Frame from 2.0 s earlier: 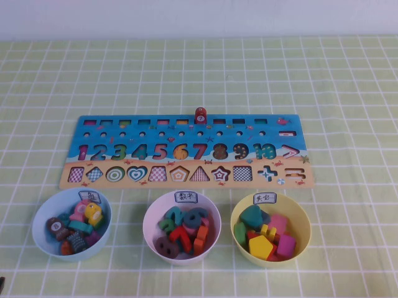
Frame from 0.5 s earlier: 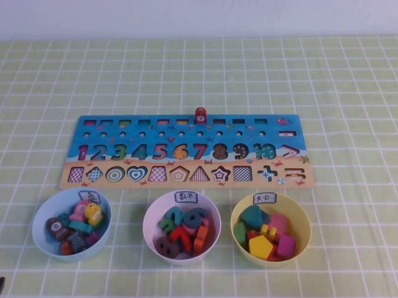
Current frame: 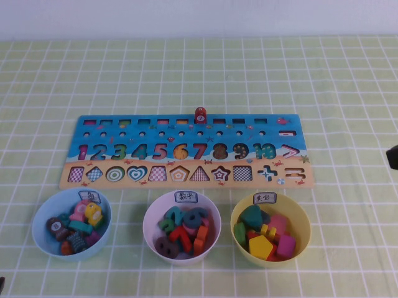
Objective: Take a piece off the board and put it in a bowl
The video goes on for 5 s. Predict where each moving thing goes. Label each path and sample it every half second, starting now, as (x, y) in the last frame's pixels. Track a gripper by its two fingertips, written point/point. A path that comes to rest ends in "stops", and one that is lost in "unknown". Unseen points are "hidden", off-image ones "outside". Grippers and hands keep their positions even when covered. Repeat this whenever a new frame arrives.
robot's right gripper: (393, 159)/(393, 159) (376, 97)/(376, 97) (278, 92)/(278, 92) (215, 103)/(228, 92) (187, 98)/(207, 83) (188, 107)/(205, 94) (191, 115)/(205, 105) (194, 112)/(201, 108) (195, 102)/(199, 100) (195, 85)/(195, 85) (190, 90)/(209, 77)

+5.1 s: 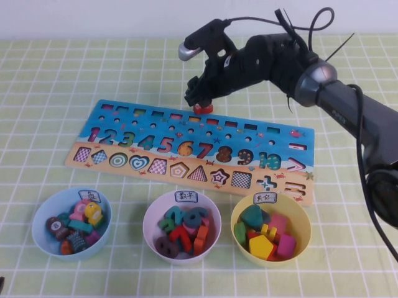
red fish piece: (203, 109) (203, 109) (203, 109) (203, 109) (203, 109) (202, 109) (202, 109) (202, 106) (208, 99) (191, 105) (129, 132)
robot's right gripper: (191, 95)/(209, 83) (206, 107)/(222, 96) (215, 89)/(228, 79) (207, 96)/(222, 83) (204, 101)/(219, 89) (199, 113)/(208, 98) (198, 116)/(207, 101) (200, 108)/(203, 103) (200, 96)/(202, 92) (219, 93)/(221, 89) (134, 130)/(135, 126)

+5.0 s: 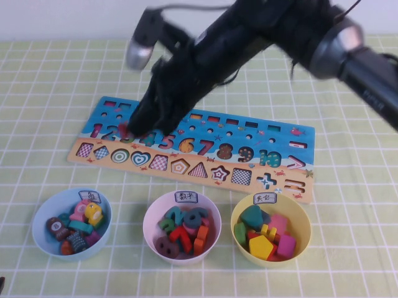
red fish piece: (129, 132) (98, 209) (78, 219) (83, 223) (100, 229) stops
robot's right gripper: (134, 130)/(135, 126) (106, 207)/(105, 201) (79, 217)/(79, 211) (76, 228)/(78, 202) (57, 149)/(57, 148) (148, 116)/(149, 116) (271, 151)/(271, 150) (343, 156)/(343, 156) outside outside outside

